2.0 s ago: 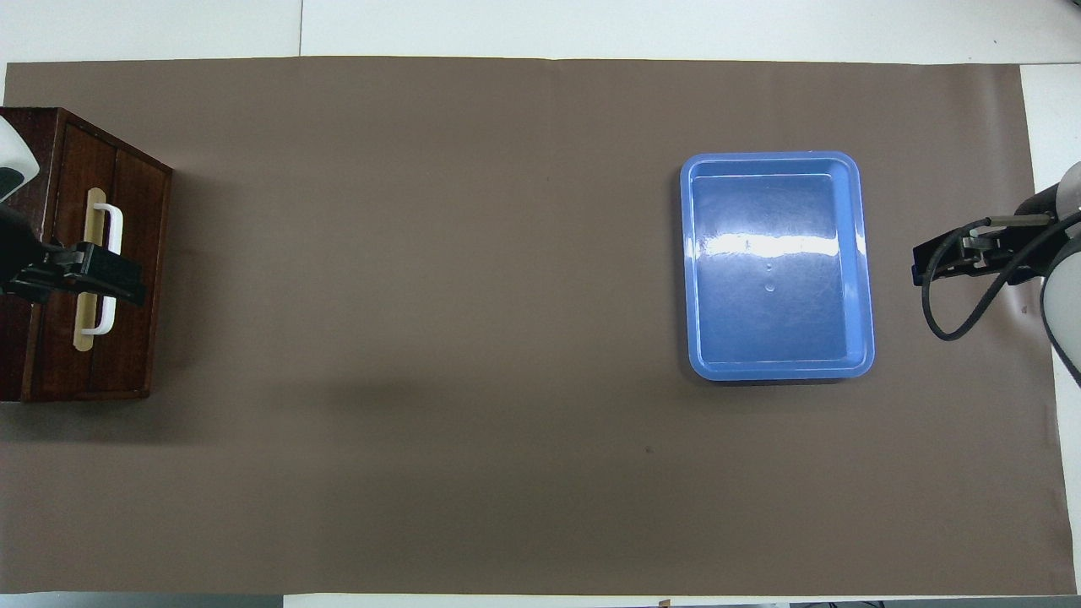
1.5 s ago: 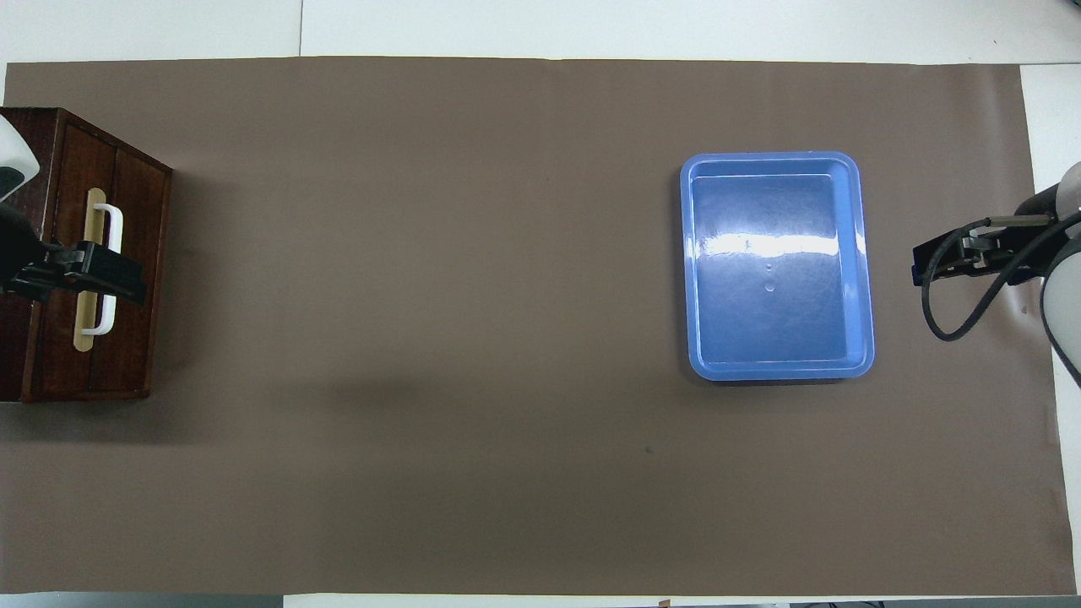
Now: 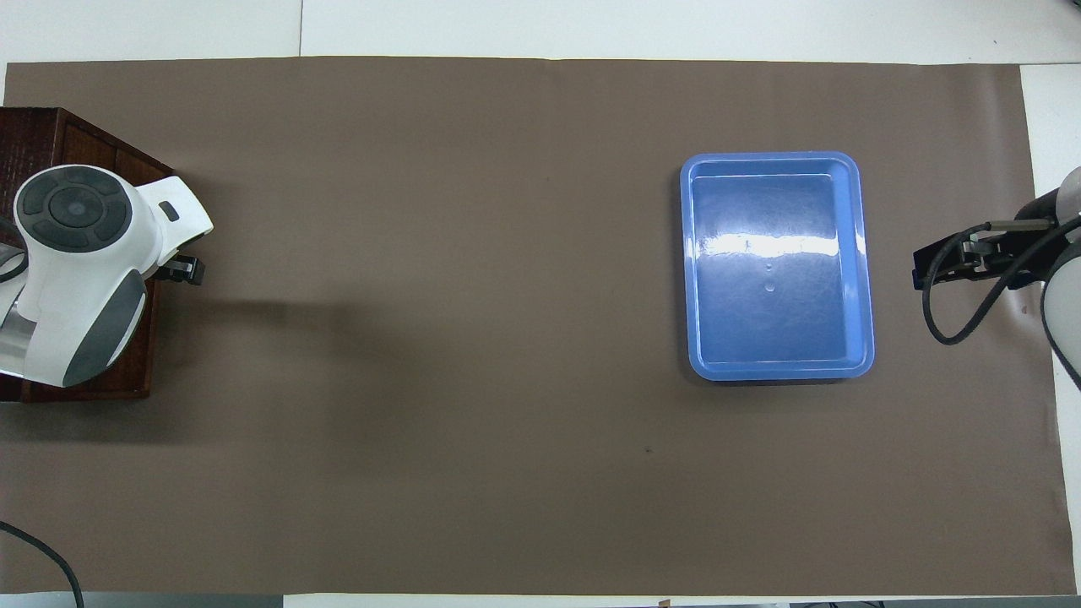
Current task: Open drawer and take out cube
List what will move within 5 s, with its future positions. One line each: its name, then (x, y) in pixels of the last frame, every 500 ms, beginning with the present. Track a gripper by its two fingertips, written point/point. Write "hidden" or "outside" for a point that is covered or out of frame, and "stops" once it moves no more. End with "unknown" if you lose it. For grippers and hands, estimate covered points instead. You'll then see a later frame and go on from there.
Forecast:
wooden drawer with white handle: (71, 265) (71, 265) (71, 265) (71, 265) (71, 265) (81, 265) (113, 265) (134, 265) stops
robot's left gripper: (173, 273)/(93, 257) (183, 276)/(105, 261) (207, 276)/(133, 257) (187, 261)/(109, 242) (179, 263)/(102, 246) (207, 262)/(132, 243) (284, 264)/(213, 253) (304, 269)/(234, 259) (287, 247)/(210, 243) (213, 219)/(127, 238) (105, 200)/(55, 266)
robot's right gripper: (1007, 279)/(919, 279) (1010, 278)/(922, 279) (1004, 270)/(917, 246) (917, 285)/(865, 218) (804, 274)/(782, 196) (721, 264)/(710, 188) (674, 272)/(662, 197) (673, 278)/(661, 204) (674, 281)/(658, 207) (676, 273)/(662, 199) (661, 254)/(654, 177)

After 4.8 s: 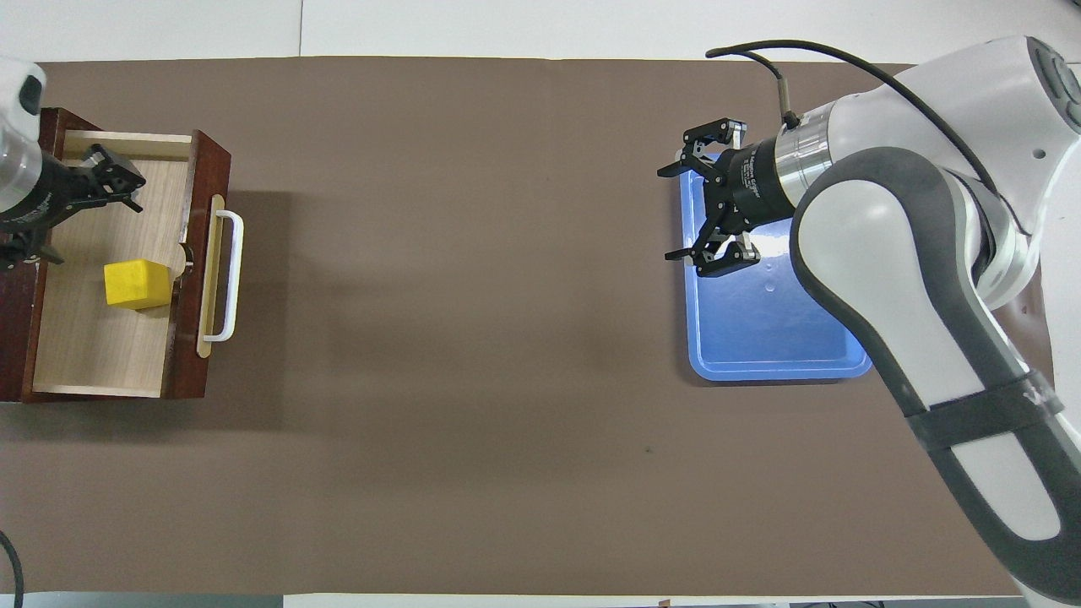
yellow cube: (137, 284) (137, 284) (137, 284) (137, 284) (137, 287) (132, 243) (336, 258) (471, 272) (511, 279) (531, 281) (534, 274)
robot's left gripper: (123, 206)/(50, 255) (120, 211)/(99, 283) (85, 249)/(79, 320) (110, 256)/(117, 324) (121, 273)/(127, 311) (105, 230)/(114, 273) (318, 242)/(329, 286) (455, 260)/(466, 301) (507, 270)/(517, 312) (503, 268)/(515, 309) (509, 255)/(522, 294)
robot's right gripper: (669, 253)/(662, 176) (640, 266)/(630, 190) (620, 279)/(605, 205) (620, 280)/(605, 207) (628, 282)/(612, 210) (667, 274)/(648, 202) (678, 276)/(655, 205) (613, 282)/(595, 208) (586, 291)/(566, 221) (581, 296)/(560, 226) (577, 310)/(555, 239)

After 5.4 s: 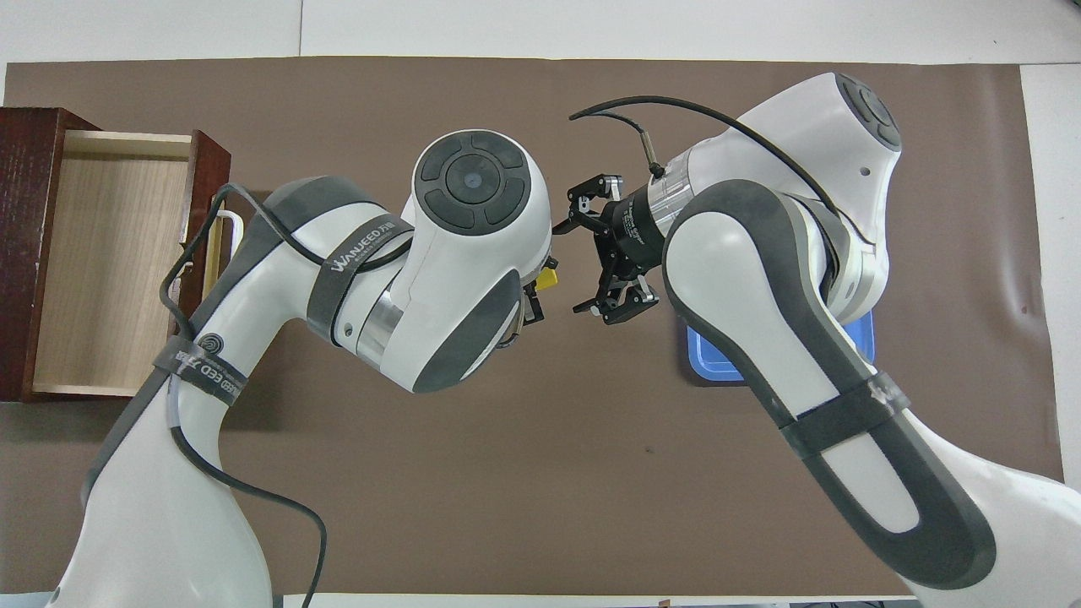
yellow cube: (535, 270) (534, 272) (532, 274) (532, 274) (532, 274) (535, 273) (534, 272) (532, 272) (585, 244) (728, 222) (776, 253)
robot's left gripper: (509, 253)/(522, 292) (507, 256)/(520, 295) (503, 261)/(516, 299) (503, 261)/(516, 299) (503, 261)/(516, 300) (502, 263)/(514, 302) (502, 263)/(514, 302) (467, 234)/(491, 302) (373, 241)/(388, 306) (256, 222)/(255, 287) (222, 229)/(209, 294)
robot's right gripper: (577, 306)/(556, 235) (559, 310)/(538, 240) (552, 308)/(532, 238) (550, 303)/(530, 235) (541, 309)/(520, 243) (533, 296)/(521, 255) (533, 296)/(521, 255) (537, 294)/(525, 254) (588, 263)/(579, 222) (741, 236)/(736, 198) (785, 271)/(782, 236)

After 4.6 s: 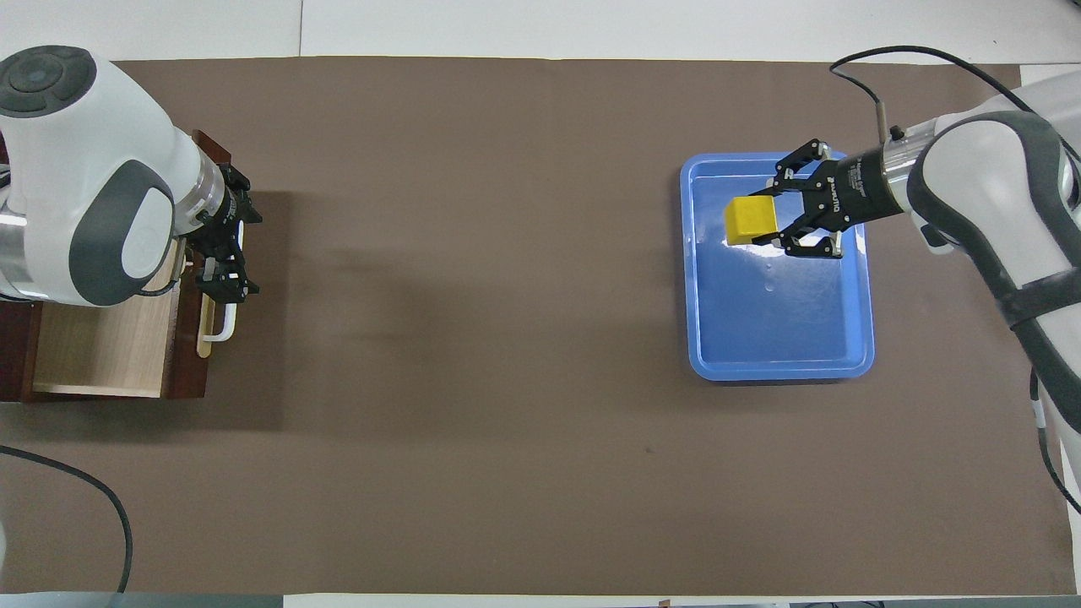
wooden drawer with white handle: (130, 265) (127, 265) (98, 265) (77, 265) stops
yellow cube: (750, 220) (780, 258) (777, 270) (776, 278) stops
robot's left gripper: (250, 223)/(248, 288) (212, 229)/(198, 294) (168, 226)/(152, 291) (93, 229)/(78, 295) (94, 232)/(75, 297) (64, 240)/(12, 307) (101, 285)/(14, 328) (157, 313)/(68, 322) (171, 320)/(83, 318) (155, 314)/(66, 310) (155, 314)/(66, 311)
robot's right gripper: (756, 240)/(752, 202) (783, 276)/(780, 241) (780, 288)/(778, 254) (776, 296)/(774, 262) (790, 296)/(787, 245) (846, 298)/(832, 229) (932, 307)/(885, 241) (1015, 309)/(934, 285) (1015, 300)/(928, 297) (1015, 287)/(923, 289) (1004, 287)/(915, 290)

